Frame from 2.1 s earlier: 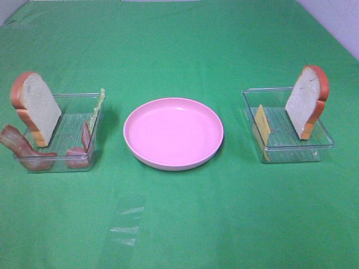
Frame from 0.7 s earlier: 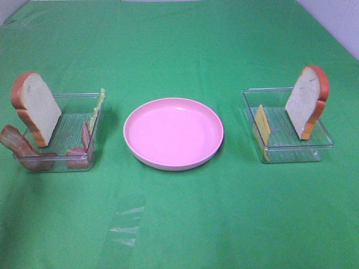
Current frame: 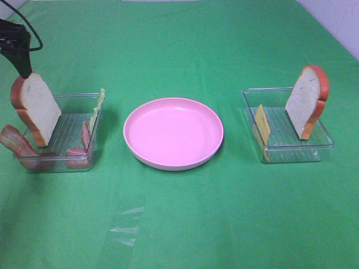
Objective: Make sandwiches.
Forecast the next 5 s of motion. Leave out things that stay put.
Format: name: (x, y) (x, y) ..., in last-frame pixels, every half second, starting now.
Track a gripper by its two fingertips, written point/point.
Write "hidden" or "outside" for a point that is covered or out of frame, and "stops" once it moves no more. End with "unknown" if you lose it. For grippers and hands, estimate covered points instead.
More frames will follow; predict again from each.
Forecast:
white bread slice: (36, 109) (36, 109) (36, 109) (36, 107) (35, 106) (36, 101) (57, 53) (117, 56) (178, 98) (191, 111) (188, 116)
left gripper: (0, 77)/(26, 78) (5, 90)/(35, 91) (11, 102)/(44, 104) (13, 102)/(41, 105) (15, 101)/(36, 104) (18, 97)/(33, 100) (40, 54)/(53, 51) (102, 59)/(113, 53) (166, 103)/(177, 97) (179, 115)/(190, 109) (171, 120)/(192, 111)

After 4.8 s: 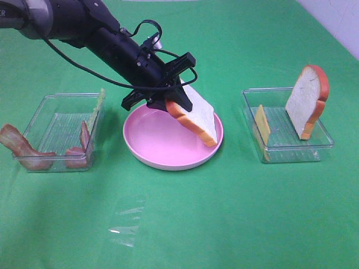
white bread slice: (192, 112) (181, 122) (172, 134) stops
pale green lettuce leaf: (96, 112) (96, 112) (96, 112) (96, 112) (96, 112) (96, 112) (96, 112) (94, 113) (92, 107) (125, 102) (169, 98)
left gripper: (180, 117)/(191, 110) (158, 124)/(193, 111) (128, 117)/(171, 111) (101, 70)/(148, 75) (61, 68)/(111, 75) (69, 84)/(112, 90) (77, 100)/(113, 105) (91, 106)/(104, 108) (93, 96)/(99, 98) (123, 90)/(129, 90) (164, 85)/(169, 83)

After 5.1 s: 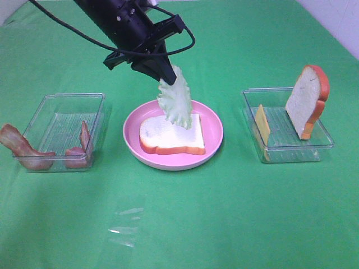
pale green lettuce leaf: (175, 98) (174, 107) (174, 117) (173, 125) (171, 128) stops
left gripper: (169, 85)/(174, 82) (166, 95)/(171, 94) (163, 106)/(167, 105) (154, 110)/(163, 111) (124, 88)/(158, 92) (97, 75)/(150, 81) (82, 100)/(134, 106) (66, 125)/(117, 130) (62, 140)/(104, 143) (70, 141)/(98, 143) (76, 140)/(89, 141)

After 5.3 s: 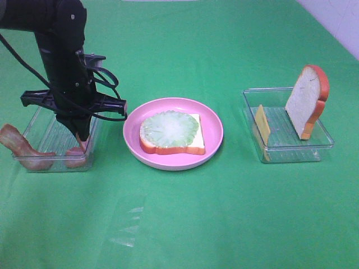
pink bacon strip: (80, 147) (115, 90) (145, 66) (164, 92) (183, 118) (183, 128) (175, 129) (171, 131) stops
left gripper: (80, 140)/(85, 141) (110, 80)/(115, 79) (135, 56)/(140, 53) (153, 83)/(158, 80) (170, 110)/(175, 107) (165, 122)/(170, 120) (144, 117)/(168, 115) (125, 101)/(171, 101) (43, 89)/(101, 93) (4, 106)/(40, 110) (0, 123)/(25, 126)

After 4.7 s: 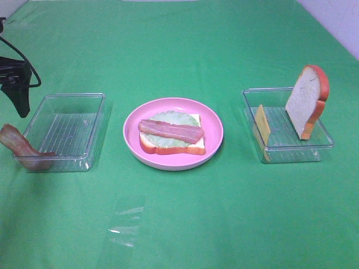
reddish-brown bacon strip: (25, 150) (25, 150) (25, 150) (26, 150) (27, 150) (33, 134) (77, 91) (168, 82) (209, 100) (197, 120) (176, 124)
left gripper: (0, 115)/(24, 117) (0, 127)/(26, 130) (0, 140)/(27, 142) (7, 143)/(24, 145) (15, 140)/(20, 142) (23, 124)/(28, 124) (72, 81)/(77, 79) (162, 73)/(167, 71) (205, 92)/(210, 90) (185, 113)/(190, 111) (158, 119)/(163, 119)

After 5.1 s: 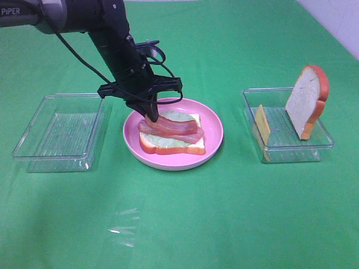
left gripper: (151, 120)/(155, 121) (96, 91)/(121, 93) (41, 61)/(87, 66) outside outside outside outside outside outside outside outside

